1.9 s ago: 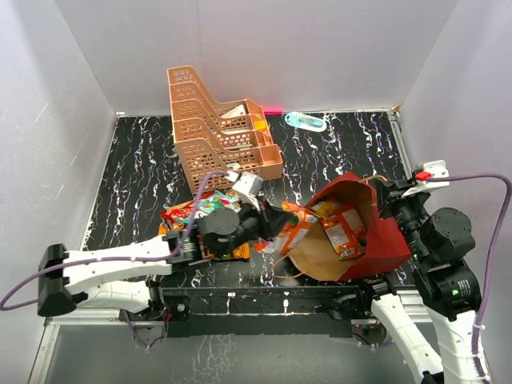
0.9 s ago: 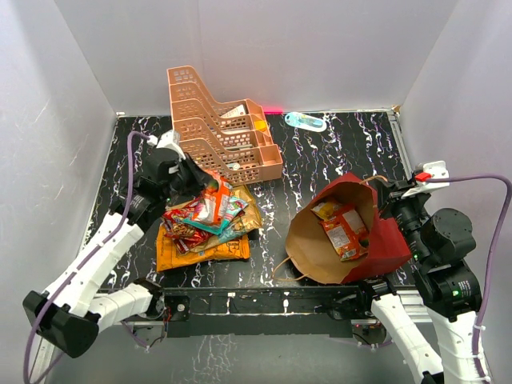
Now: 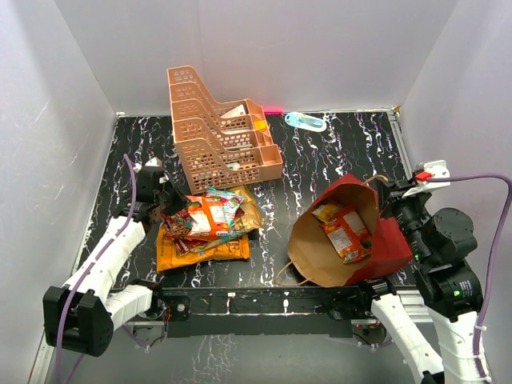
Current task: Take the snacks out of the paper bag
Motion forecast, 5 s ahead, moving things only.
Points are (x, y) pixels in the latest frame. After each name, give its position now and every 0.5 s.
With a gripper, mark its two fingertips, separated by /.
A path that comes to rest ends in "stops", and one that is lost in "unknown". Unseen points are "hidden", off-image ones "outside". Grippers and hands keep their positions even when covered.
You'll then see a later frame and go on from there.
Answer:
orange fruit candy packet: (346, 234) (346, 234) (346, 234) (346, 234) (346, 233) (345, 232) (349, 226) (341, 227) (330, 232) (321, 223) (317, 221)
robot's left gripper: (189, 201)/(189, 201) (182, 207)/(182, 207) (171, 203)/(185, 197) (238, 207)/(255, 213) (319, 240)/(322, 264) (330, 233)/(326, 251) (339, 230)/(338, 235) (337, 225)/(337, 225) (328, 222)/(328, 222) (316, 208)/(316, 208) (314, 215)/(314, 215)
robot's right gripper: (377, 175)/(378, 175) (376, 174)/(377, 174) (374, 170)/(375, 170) (372, 164)/(373, 164) (369, 167)/(370, 167) (365, 168)/(366, 167) (364, 170)/(364, 170) (369, 169)/(370, 169) (377, 172)/(378, 171) stops

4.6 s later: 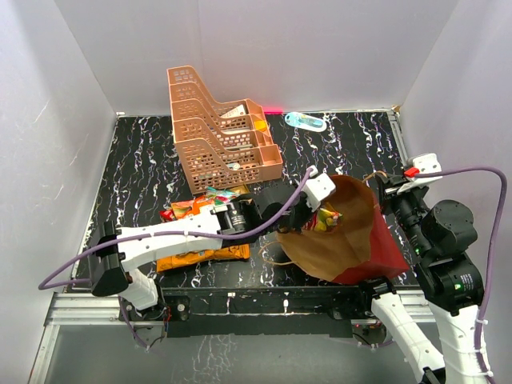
orange fruit candy packet: (318, 220) (317, 222) (309, 216) (268, 198) (216, 178) hidden (189, 214) (193, 218) (195, 219) (196, 218) (196, 214)
small yellow snack packet: hidden hidden (334, 211) (334, 212) (333, 212) (333, 212) (333, 212) (333, 212) (333, 212) (332, 212) (324, 218)
robot's left gripper: (316, 207)/(316, 207) (316, 213)/(316, 213) (315, 204)/(315, 204) (273, 183)/(273, 183) (207, 169)/(207, 169) (187, 182)/(187, 182) (196, 192)/(196, 192) (216, 218)/(216, 218) (213, 217)/(221, 219) (228, 198)/(245, 204) (306, 245)/(310, 256)
robot's right gripper: (377, 172)/(378, 171) (376, 171)/(377, 171) (377, 170)/(378, 170) (379, 168)/(380, 168) (379, 168)/(380, 168) (378, 168)/(379, 168) (378, 168)/(378, 168) (377, 168)/(378, 168) (377, 168)/(378, 168) (368, 174)/(369, 174) (350, 191)/(351, 190)

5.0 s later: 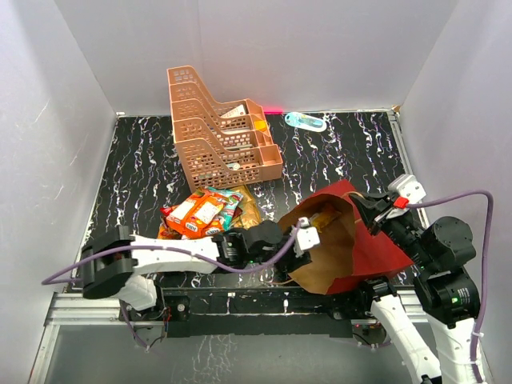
red paper bag: (343, 238) (340, 241) (334, 240) (330, 234) (333, 232) (335, 222) (334, 198) (355, 172) stops
small yellow snack packet: (323, 218) (314, 222) hidden hidden hidden hidden (269, 183) (247, 185) hidden hidden hidden
robot's left gripper: (308, 246)/(311, 258) (323, 229)/(325, 244) (306, 210)/(309, 226) (298, 213)/(300, 217) (307, 213)/(308, 217) (304, 207)/(306, 211) (253, 180)/(257, 184) (238, 189)/(242, 192) (205, 191)/(209, 192) (198, 204)/(202, 206) (201, 207)/(206, 209)
robot's right gripper: (350, 191)/(351, 190) (347, 189)/(348, 188) (349, 188)/(349, 187) (350, 185)/(351, 185) (356, 172)/(357, 172) (355, 154)/(355, 154) (359, 134)/(360, 134) (392, 145)/(393, 146) (388, 134)/(404, 140) (385, 121)/(416, 130) (371, 123)/(401, 129)

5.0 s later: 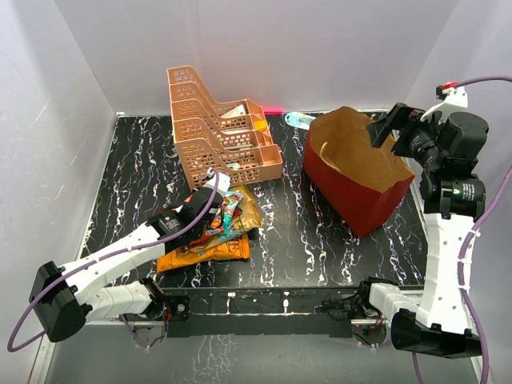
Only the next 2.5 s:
robot's left gripper: (201, 207)/(206, 210) (201, 210)/(213, 215) (199, 211)/(214, 217) (200, 203)/(219, 211) (183, 123)/(215, 126) (102, 105)/(142, 111)
robot's right gripper: (370, 125)/(400, 130) (365, 129)/(396, 133) (364, 132)/(395, 136) (362, 134)/(393, 139) (331, 159)/(362, 149) (400, 148)/(443, 138)

